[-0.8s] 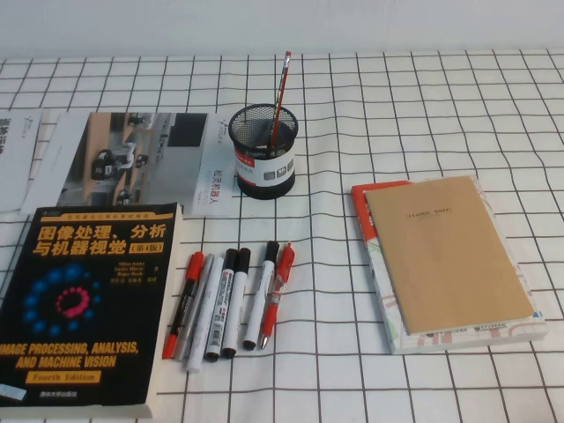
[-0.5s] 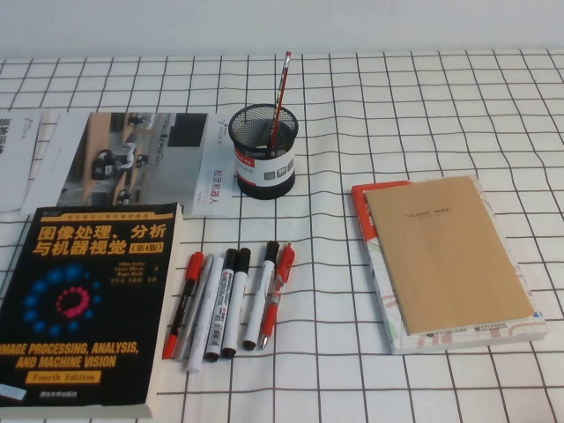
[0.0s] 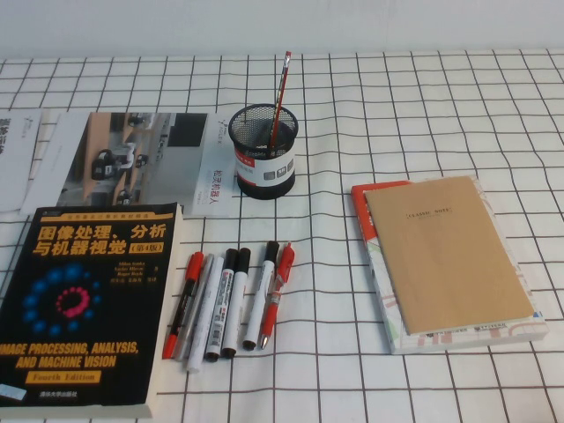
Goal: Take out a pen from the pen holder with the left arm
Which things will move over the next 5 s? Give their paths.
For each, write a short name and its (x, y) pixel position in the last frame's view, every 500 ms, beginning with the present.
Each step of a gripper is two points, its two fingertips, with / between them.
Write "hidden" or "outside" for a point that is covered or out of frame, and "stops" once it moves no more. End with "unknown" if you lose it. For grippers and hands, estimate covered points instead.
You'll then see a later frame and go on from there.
red pencil: (278, 116) (278, 116) (278, 116) (278, 116) (278, 116) (278, 116) (278, 116) (278, 114) (261, 67) (227, 27) (204, 222)
left gripper: outside outside outside outside (175, 38)/(219, 49) (243, 59)/(285, 71) (262, 60)/(300, 69) (275, 61)/(294, 65) outside outside (196, 187)/(207, 189)

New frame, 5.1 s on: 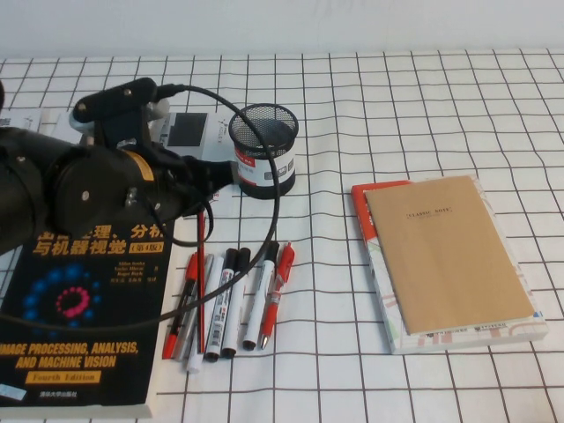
red pencil: (201, 266) (237, 307) (241, 309) (244, 312) stops
left gripper: (196, 187)/(207, 189) (234, 240)/(245, 242) (207, 223)/(234, 227) (181, 206)/(222, 211) (125, 266)/(153, 269) (79, 338)/(92, 340) outside outside outside outside outside

